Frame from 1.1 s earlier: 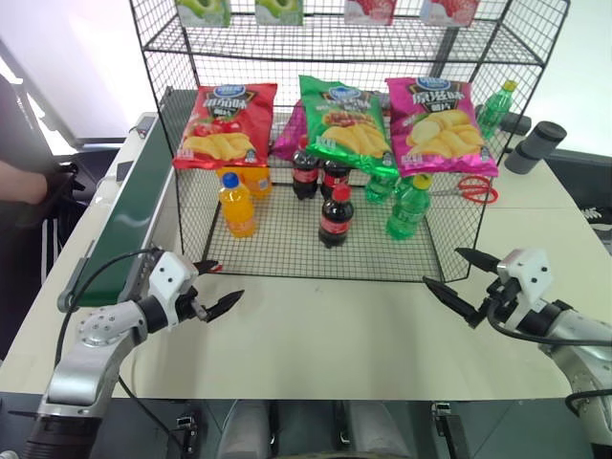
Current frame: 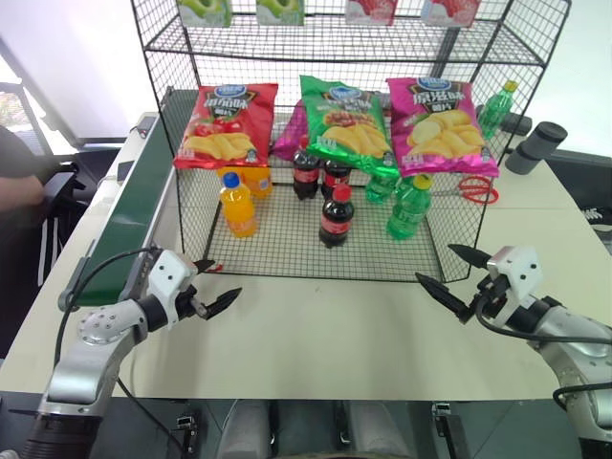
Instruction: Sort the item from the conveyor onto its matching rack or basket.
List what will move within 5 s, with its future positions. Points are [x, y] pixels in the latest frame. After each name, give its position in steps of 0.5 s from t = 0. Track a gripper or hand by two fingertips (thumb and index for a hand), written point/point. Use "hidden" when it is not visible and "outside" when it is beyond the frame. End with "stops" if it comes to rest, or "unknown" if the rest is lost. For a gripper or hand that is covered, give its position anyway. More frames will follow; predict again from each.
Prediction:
cola bottle with red cap: [336, 217] [336, 217] [336, 217] [325, 222] [197, 166] [75, 68] [138, 74] [159, 89] [149, 101] [140, 120] [127, 144]
left gripper: [215, 261]/[242, 288] [214, 261]/[242, 287] [214, 260]/[241, 286] [212, 256]/[240, 281] [210, 249]/[238, 274] [200, 239]/[231, 262] [154, 230]/[194, 243] [101, 234]/[148, 235] [91, 241]/[134, 239] stops
right gripper: [415, 273]/[447, 245] [412, 274]/[444, 247] [408, 276]/[440, 249] [406, 276]/[438, 249] [403, 273]/[436, 246] [400, 271]/[432, 243] [389, 267]/[420, 240] [376, 261]/[407, 235] [372, 257]/[405, 232] [357, 268]/[386, 240] [338, 273]/[365, 241]
human hand: outside outside [332, 176]/[361, 171] [311, 192]/[334, 184] [171, 127]/[194, 122] [50, 24]/[70, 24] [114, 47]/[136, 37] [123, 70]/[144, 52] [63, 109]/[76, 96] outside outside

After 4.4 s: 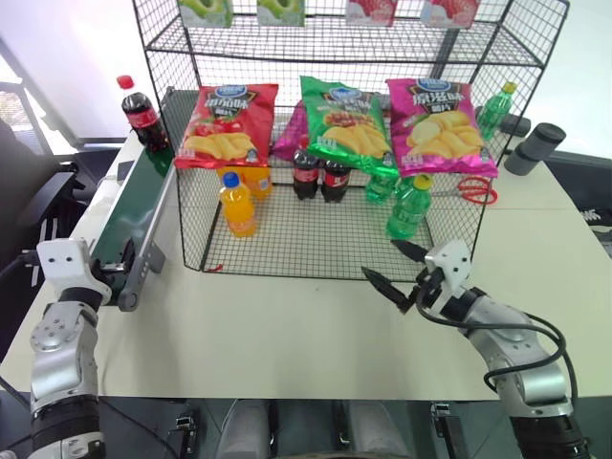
cola bottle with red cap: [142, 116] [130, 139] [117, 163] [103, 188] [84, 219] [87, 227] [177, 222] [301, 269] [311, 271] [340, 231] [328, 215]
left gripper: [90, 240]/[132, 237] [90, 239]/[132, 236] [89, 239]/[132, 234] [86, 238]/[129, 233] [75, 234]/[122, 230] [81, 226]/[126, 229] [184, 226]/[214, 249] [311, 277]/[320, 305] [322, 275]/[333, 309] [265, 264]/[285, 297] [257, 254]/[281, 284]
right gripper: [361, 267]/[390, 240] [342, 272]/[370, 241] [324, 276]/[349, 241] [314, 279]/[337, 242] [309, 286]/[332, 248] [307, 287]/[330, 250] [301, 284]/[322, 246] [289, 281]/[312, 241] [293, 284]/[310, 253] [320, 237]/[348, 216] [312, 216]/[339, 202]

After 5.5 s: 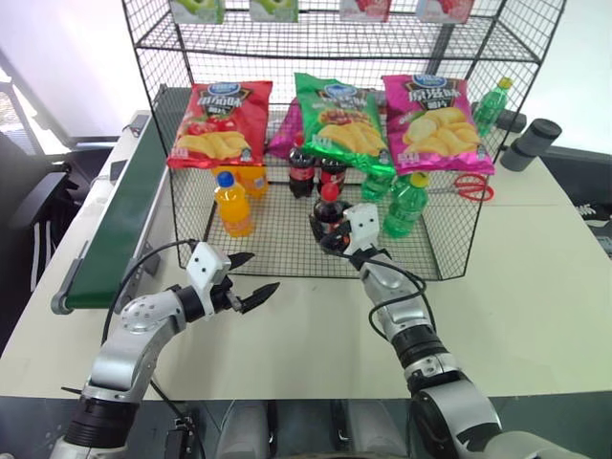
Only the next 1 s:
left gripper: [255, 254]/[280, 282] [258, 251]/[283, 279] [241, 251]/[265, 278]
right gripper: [309, 215]/[342, 203] [340, 241]/[373, 219] [401, 280]/[432, 251]

